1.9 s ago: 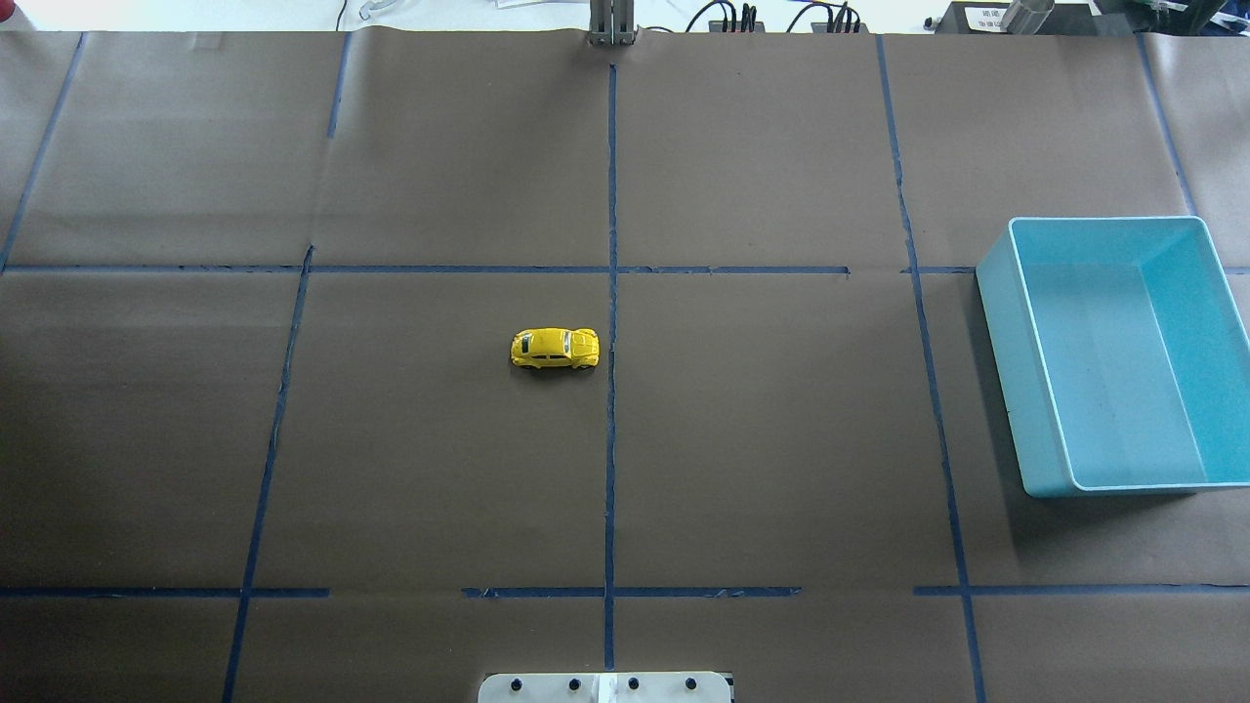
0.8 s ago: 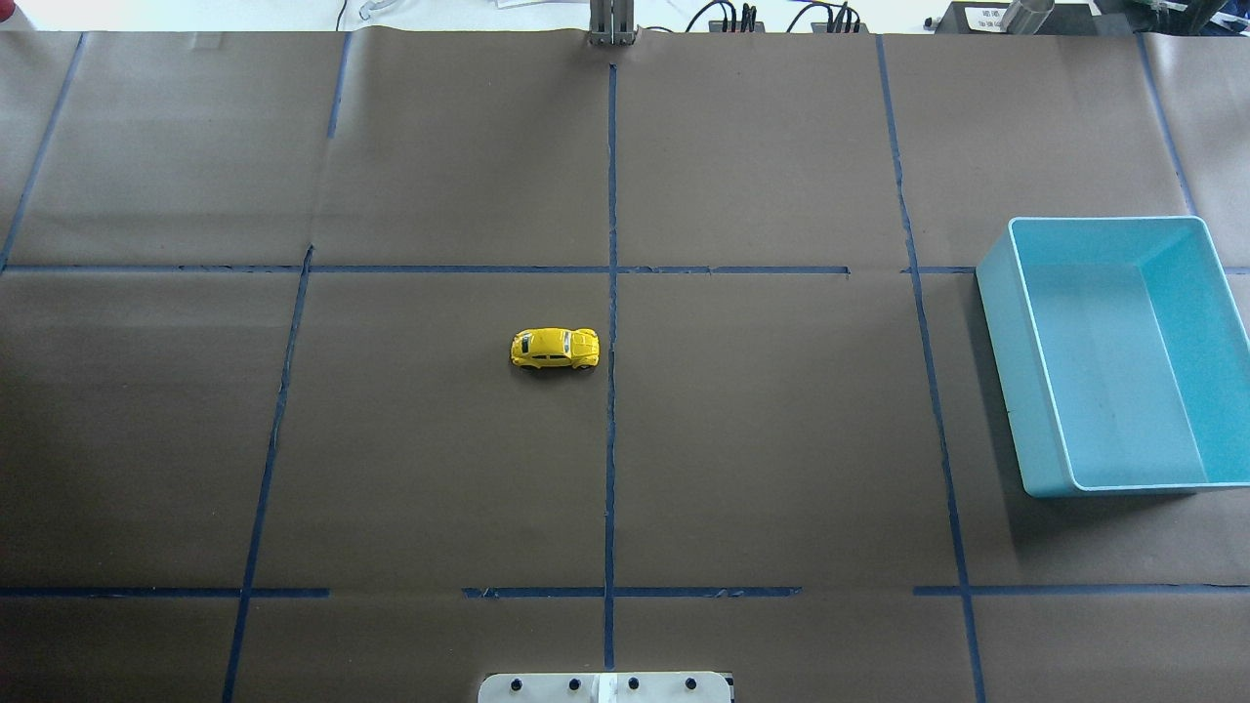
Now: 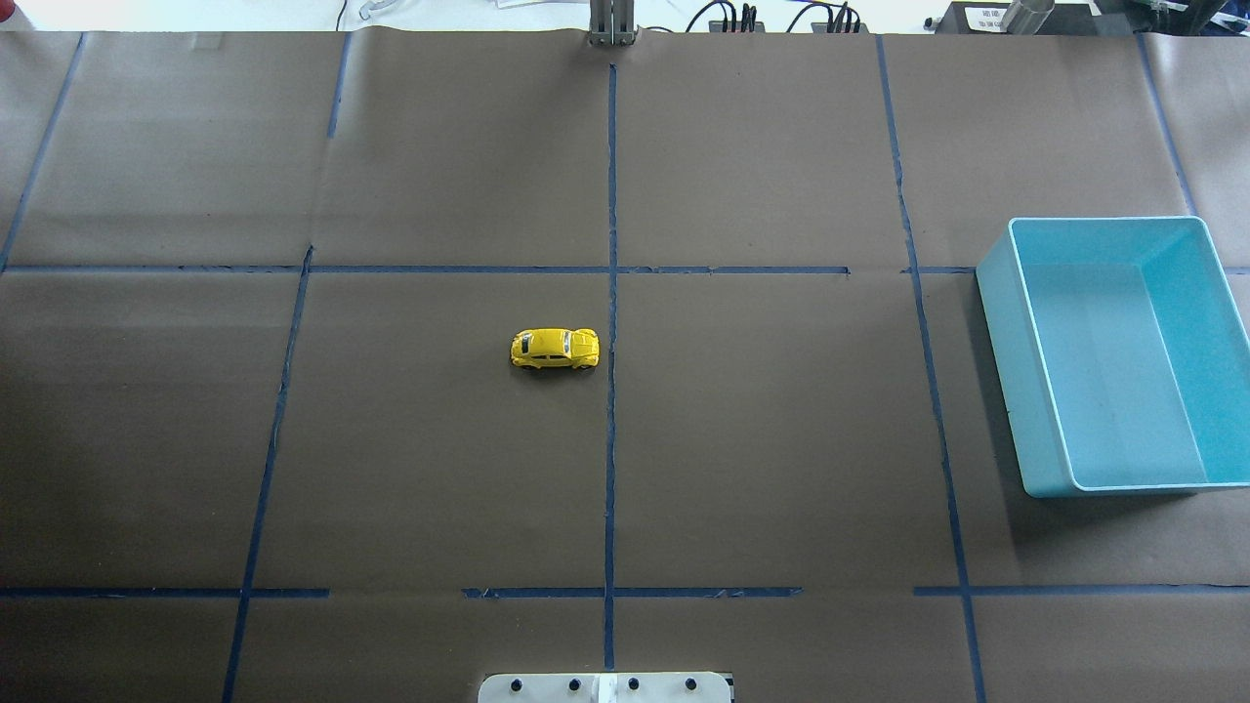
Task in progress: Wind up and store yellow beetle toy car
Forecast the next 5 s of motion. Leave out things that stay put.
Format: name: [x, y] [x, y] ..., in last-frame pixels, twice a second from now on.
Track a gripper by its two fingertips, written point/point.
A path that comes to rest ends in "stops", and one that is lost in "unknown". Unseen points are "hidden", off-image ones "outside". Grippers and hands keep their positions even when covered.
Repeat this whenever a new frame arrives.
robot's left gripper: outside outside/[0, 184] [98, 178]/[151, 232] [255, 251]/[264, 326] [348, 282]/[332, 361] [413, 293]/[393, 368] [476, 286]/[465, 357] [524, 300]/[518, 368] [529, 301]/[525, 368] [527, 295]/[525, 361] [536, 291]/[535, 357]

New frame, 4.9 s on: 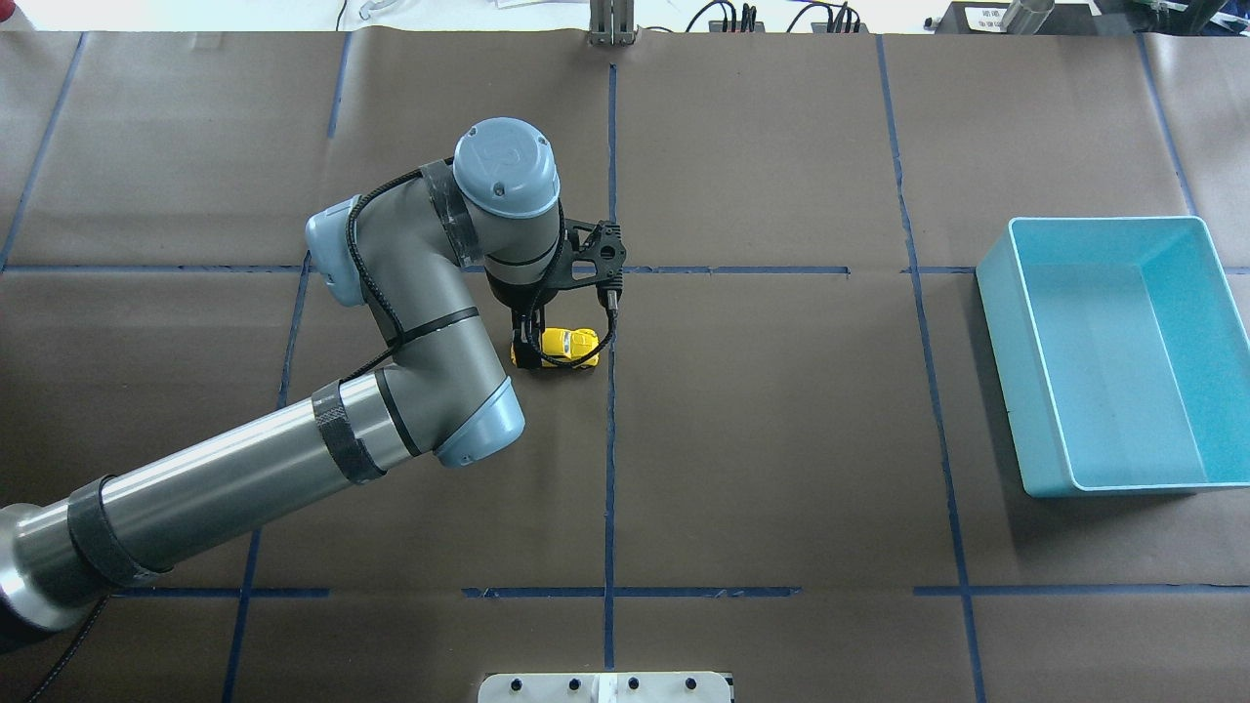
robot's left gripper: [533, 291]/[532, 356] [542, 305]/[541, 370] [545, 311]/[544, 374] [554, 311]/[555, 367] [557, 313]/[558, 365] [555, 320]/[554, 365] [555, 328]/[555, 359] [554, 329]/[554, 360] [564, 322]/[561, 353] stops

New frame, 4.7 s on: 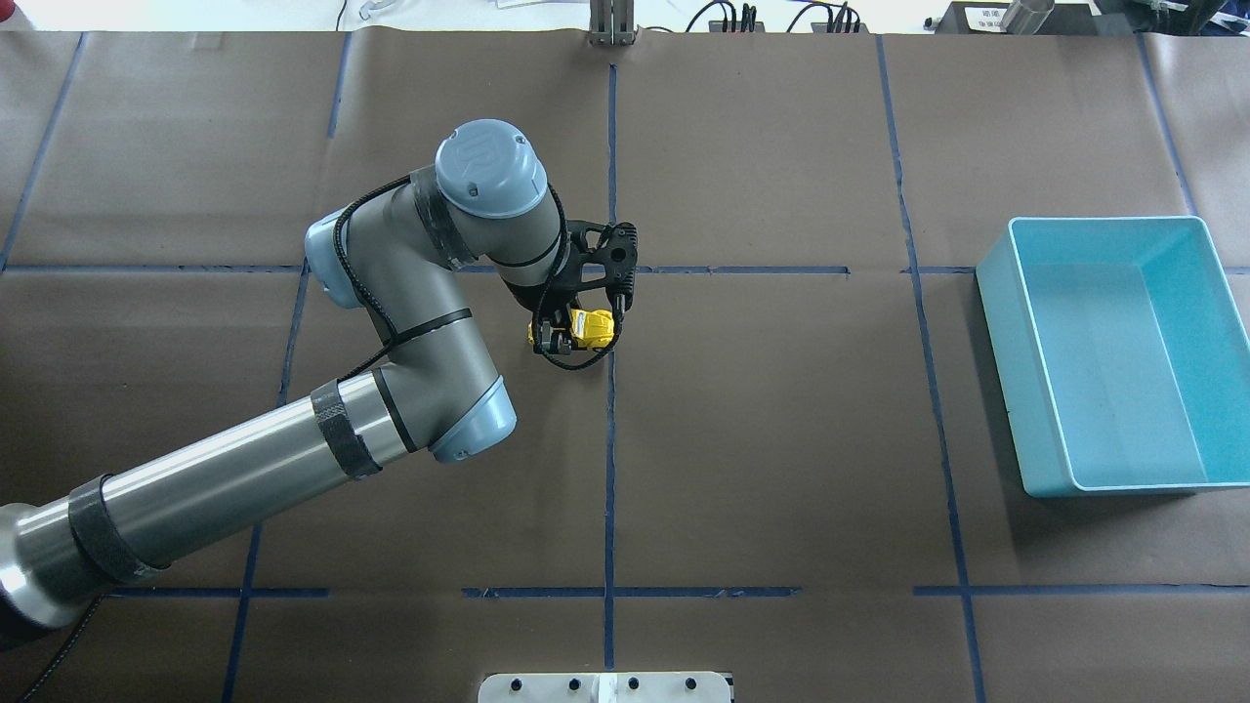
yellow beetle toy car: [572, 330] [563, 332] [553, 334] [532, 337] [485, 342] [418, 339] [398, 339] [551, 349] [868, 362] [935, 365] [939, 365]
robot's left gripper: [572, 314]/[569, 345] [567, 315]/[563, 346] [559, 318]/[555, 349] [539, 321]/[534, 352] [491, 325]/[485, 356] [422, 325]/[416, 354] [356, 317]/[347, 361] [346, 303]/[332, 365] [328, 272]/[318, 336] [290, 251]/[288, 315] [214, 233]/[224, 295]

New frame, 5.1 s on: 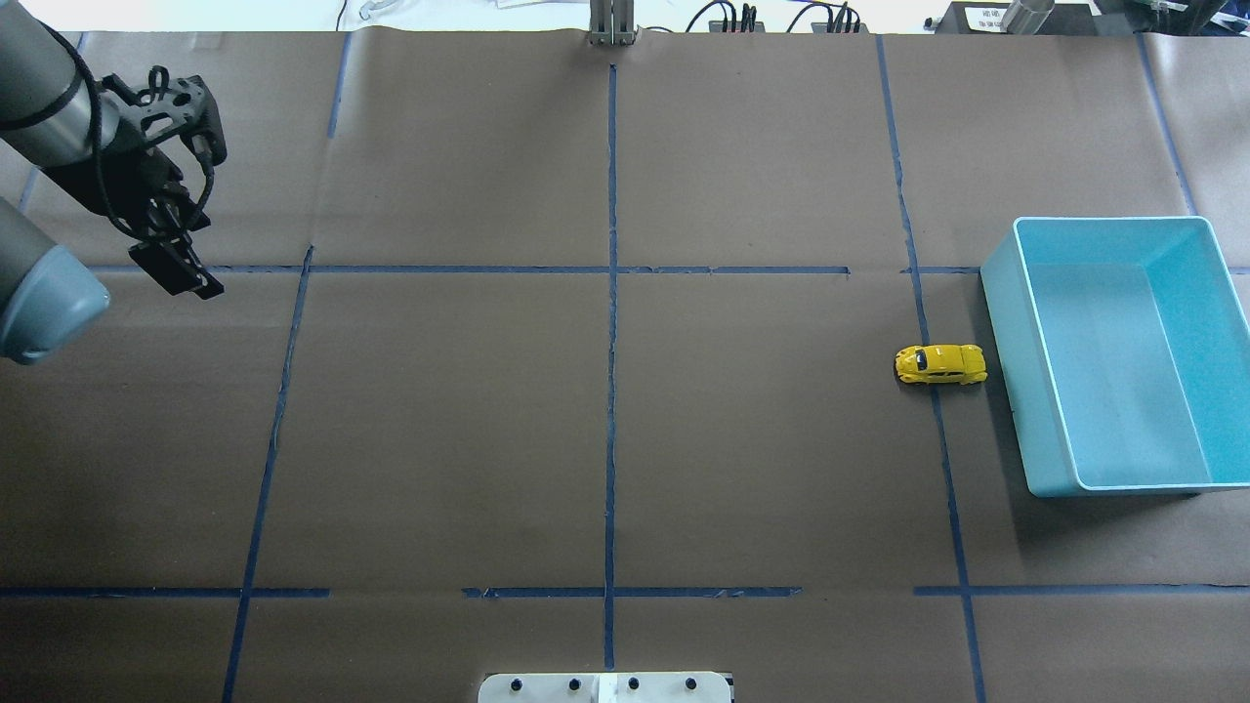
robot's left gripper: [200, 229]/[213, 291] [39, 211]/[84, 256] outside outside outside outside outside outside outside stops
robot's right gripper: outside [1227, 393]/outside [1185, 385]/[1235, 341] [1120, 376]/[1165, 323] [1117, 354]/[1154, 290] [1088, 342]/[1124, 277] [1026, 298]/[1059, 230] [1055, 319]/[1057, 240] [1034, 344]/[1023, 263] [996, 372]/[982, 297] [972, 374]/[959, 306]

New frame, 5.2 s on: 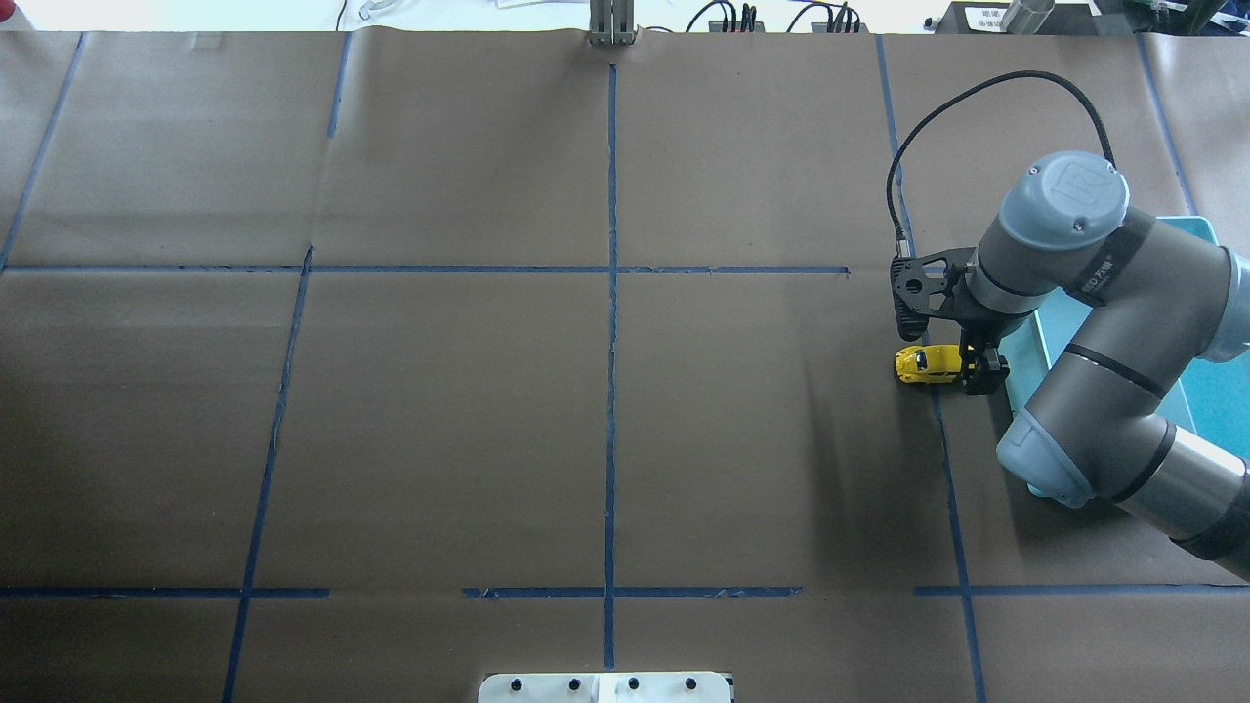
yellow beetle toy car: [939, 365] [939, 365] [943, 359] [949, 349] [967, 338] [1040, 347] [1112, 369] [1125, 385] [1110, 378] [1103, 376] [1093, 386]
robot's right gripper: [961, 379]/[948, 313] [950, 397]/[936, 332] [947, 396]/[935, 344] [944, 371]/[934, 339] [971, 358]/[961, 323] [1050, 368]/[1039, 331] [1128, 393]/[1113, 357] [1138, 406]/[1124, 371] [1117, 398]/[1105, 364] [1107, 398]/[1095, 364] [1113, 413]/[1089, 347]

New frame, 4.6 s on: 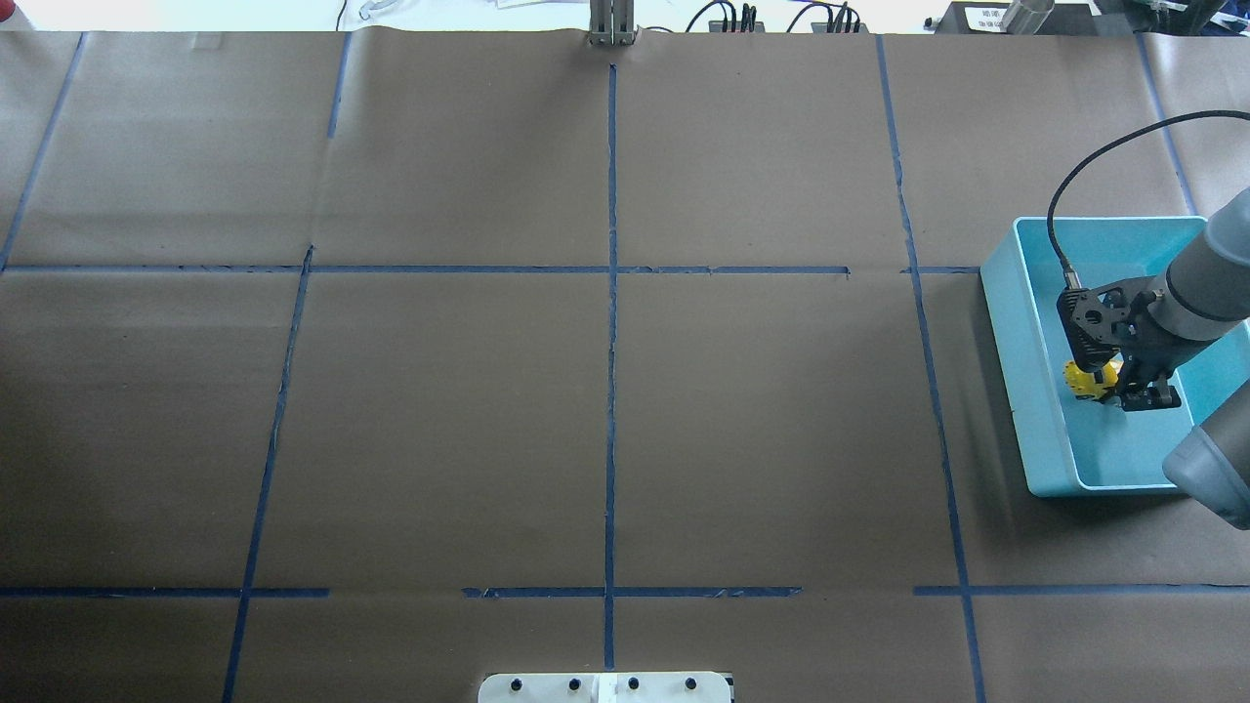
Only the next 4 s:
robot's right gripper: [1107, 399]/[1094, 364] [1113, 412]/[1089, 346] [1142, 382]/[1123, 312] outside outside outside outside outside outside

